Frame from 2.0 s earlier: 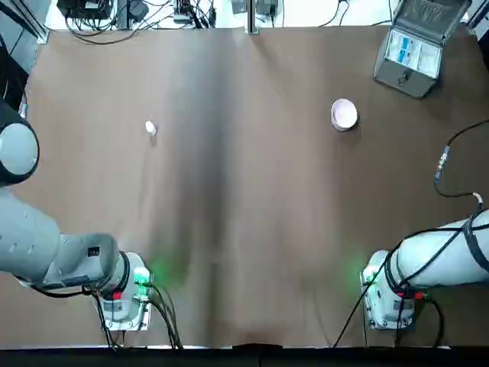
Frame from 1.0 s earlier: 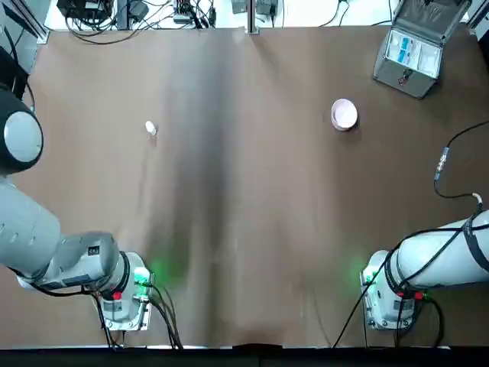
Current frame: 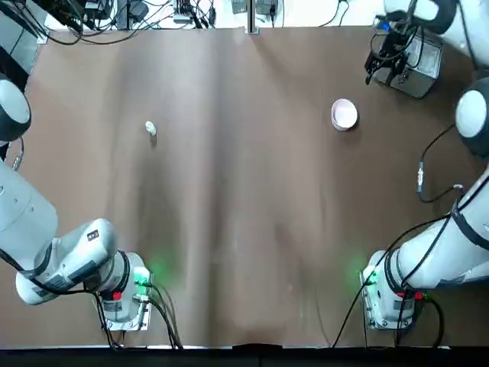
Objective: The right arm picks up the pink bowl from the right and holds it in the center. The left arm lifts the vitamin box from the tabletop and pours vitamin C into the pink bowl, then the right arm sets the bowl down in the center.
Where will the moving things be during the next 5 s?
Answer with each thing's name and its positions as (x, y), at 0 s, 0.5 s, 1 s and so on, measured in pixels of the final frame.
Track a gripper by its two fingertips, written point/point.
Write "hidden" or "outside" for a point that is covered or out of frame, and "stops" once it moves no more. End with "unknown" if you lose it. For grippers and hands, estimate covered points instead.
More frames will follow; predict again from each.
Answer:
pink bowl: (345, 115) (345, 115) (345, 115) (345, 115) (342, 113) (334, 107) (326, 101) (313, 94) (284, 84) (261, 83) (254, 79)
small white vitamin bottle: (151, 128) (151, 128) (151, 128) (151, 128) (151, 128) (151, 128) (151, 128) (151, 128) (151, 127) (152, 125) (153, 113)
left gripper: (83, 32)/(86, 20) (91, 53)/(96, 44) (106, 78)/(112, 65) (121, 104)/(128, 86) (134, 124)/(141, 102) (139, 129)/(147, 107) (145, 134)/(153, 112) (150, 138)/(157, 115) (153, 135)/(158, 120) (154, 132)/(158, 123) (155, 121)/(159, 113)
right gripper: (367, 83)/(387, 86) (356, 105)/(370, 106) (355, 109)/(365, 110) (354, 112)/(361, 114) (352, 113)/(356, 115) (345, 107)/(348, 108) (337, 101)/(341, 102) (323, 95)/(327, 95) (294, 87)/(297, 88) (268, 86)/(271, 87) (258, 82)/(261, 83)

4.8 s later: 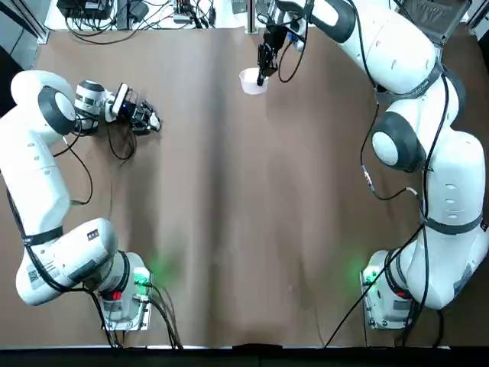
pink bowl: (254, 81) (253, 76) (249, 73) (245, 70) (244, 73) (242, 74) stops
small white vitamin bottle: (154, 122) (153, 101) (160, 84) (169, 66) (185, 52) (200, 52) (213, 53) (216, 51) (219, 50) (226, 46) (234, 42)
left gripper: (157, 129)/(160, 121) (154, 110)/(158, 101) (161, 93)/(165, 84) (169, 75)/(173, 66) (185, 61)/(189, 52) (200, 61)/(205, 52) (213, 61)/(218, 51) (215, 59)/(221, 50) (217, 57)/(224, 49) (224, 54)/(231, 46) (231, 50)/(238, 43)
right gripper: (258, 84)/(261, 85) (257, 79)/(260, 79) (253, 76)/(256, 77) (250, 74)/(253, 74) (250, 76)/(253, 76) (248, 77)/(251, 78) stops

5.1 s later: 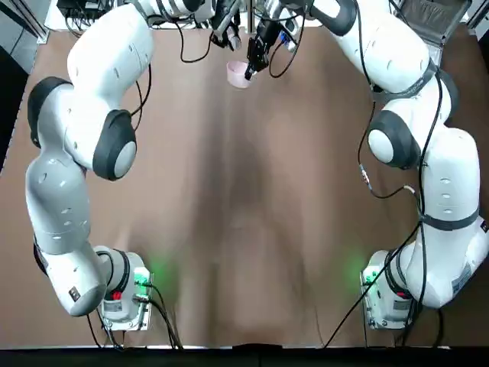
small white vitamin bottle: (235, 41) (235, 41) (235, 41) (235, 41) (237, 44) (241, 47) (241, 47) (241, 47) (241, 47) (241, 50) (242, 53)
left gripper: (232, 50)/(239, 43) (232, 49)/(239, 42) (231, 47)/(239, 42) (231, 46)/(239, 42) (233, 48)/(243, 45) (237, 51)/(246, 48) (237, 50)/(247, 48) (236, 50)/(246, 48) (236, 50)/(246, 49) (237, 51)/(247, 52) (238, 53)/(248, 54)

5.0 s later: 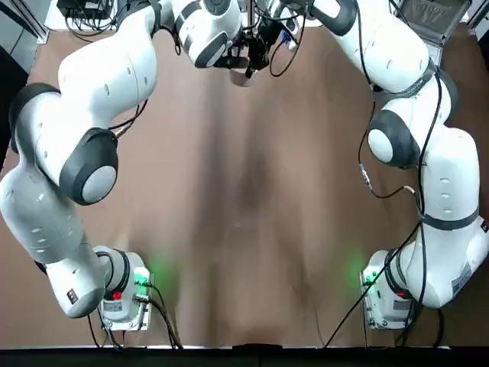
pink bowl: (241, 73) (241, 73) (241, 73) (241, 73) (241, 74) (241, 74) (241, 73) (241, 78) (246, 94) (248, 100) (249, 106)
small white vitamin bottle: (242, 53) (242, 56) (240, 58) (239, 60) (235, 60) (231, 59) (226, 51) (218, 41) (195, 34) (173, 50) (153, 67)
left gripper: (238, 53)/(248, 54) (237, 56)/(247, 58) (236, 57)/(246, 60) (235, 59)/(245, 61) (231, 62)/(240, 60) (227, 65)/(234, 57) (225, 60)/(228, 49) (218, 52)/(221, 41) (195, 45)/(199, 34) (174, 60)/(177, 49) (155, 75)/(157, 65)
right gripper: (247, 76)/(250, 77) (247, 77)/(251, 78) (248, 77)/(251, 77) (248, 76)/(251, 77) (246, 77)/(250, 78) (246, 77)/(249, 78) (246, 76)/(249, 77) (247, 82)/(250, 82) (251, 100)/(254, 101) (255, 105)/(258, 106) (258, 109)/(261, 110)

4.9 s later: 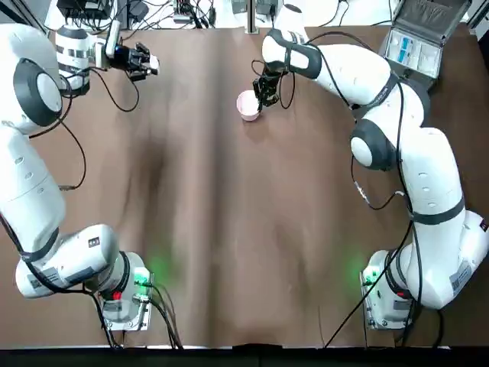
small white vitamin bottle: (154, 65) (149, 83) (148, 103) (145, 113) stops
left gripper: (156, 73)/(157, 63) (151, 90)/(153, 79) (150, 110)/(152, 100) (147, 120)/(149, 110) (148, 120)/(150, 109) (145, 117)/(149, 98) (139, 102)/(144, 80) (133, 80)/(140, 57) (128, 59)/(137, 38) (122, 38)/(133, 22) outside
right gripper: (258, 109)/(261, 110) (258, 110)/(261, 111) (257, 110)/(260, 110) (256, 107)/(263, 109) (256, 88)/(271, 100) (276, 54)/(296, 67) (330, 26)/(352, 36) outside outside outside outside

